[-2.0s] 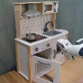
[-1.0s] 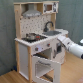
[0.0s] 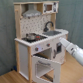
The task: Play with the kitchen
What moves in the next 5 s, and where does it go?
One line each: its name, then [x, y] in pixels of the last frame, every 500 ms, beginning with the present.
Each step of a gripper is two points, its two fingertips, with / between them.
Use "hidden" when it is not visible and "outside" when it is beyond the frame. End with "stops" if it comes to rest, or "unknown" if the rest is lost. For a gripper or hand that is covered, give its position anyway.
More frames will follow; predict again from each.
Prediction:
white robot gripper: [60, 39]/[67, 43] [60, 41]/[67, 43] [62, 43]/[68, 44] [62, 45]/[69, 45] [62, 46]/[69, 45] [63, 44]/[70, 44] [63, 44]/[70, 43] [62, 43]/[69, 42] [60, 43]/[67, 42] [58, 43]/[65, 42] [56, 43]/[62, 42]

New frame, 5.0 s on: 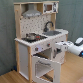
white robot gripper: [56, 43]/[62, 42] [54, 44]/[60, 42] [52, 45]/[58, 43] [51, 45]/[57, 43] [49, 45]/[56, 43] [48, 44]/[55, 42] [47, 45]/[54, 43] [46, 47]/[52, 44] [45, 47]/[51, 44] stops

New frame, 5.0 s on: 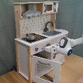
white robot gripper: [45, 47]/[51, 45] [45, 47]/[50, 44] [45, 46]/[50, 44] [45, 46]/[50, 44] [47, 45]/[49, 44] [47, 45]/[49, 45] [47, 45]/[49, 45] [47, 44]/[49, 45] [47, 44]/[49, 46] stops

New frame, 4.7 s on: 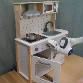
white robot gripper: [47, 44]/[49, 46] [47, 43]/[49, 46] [47, 43]/[49, 46] [48, 42]/[50, 48] [48, 42]/[50, 48] [49, 41]/[51, 47] [50, 40]/[51, 45] [51, 39]/[52, 44] [50, 37]/[52, 42] [49, 34]/[51, 40] [49, 31]/[51, 37]

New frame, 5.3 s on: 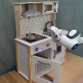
white robot gripper: [48, 29]/[50, 35] [48, 27]/[50, 34] [47, 24]/[50, 32] [47, 22]/[49, 29] [46, 19]/[49, 27] [47, 16]/[50, 24] [47, 15]/[51, 22] [47, 13]/[51, 19] [46, 11]/[51, 16] [46, 10]/[52, 14] [47, 9]/[52, 12]

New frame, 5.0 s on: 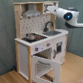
white robot gripper: [47, 9]/[52, 12] [47, 9]/[53, 11] [48, 9]/[54, 10] [49, 10]/[55, 10] [51, 11]/[56, 10] [52, 11]/[57, 10] [53, 11]/[59, 10] [51, 12]/[57, 11] [48, 12]/[54, 11] [46, 12]/[52, 11] [44, 12]/[50, 10]

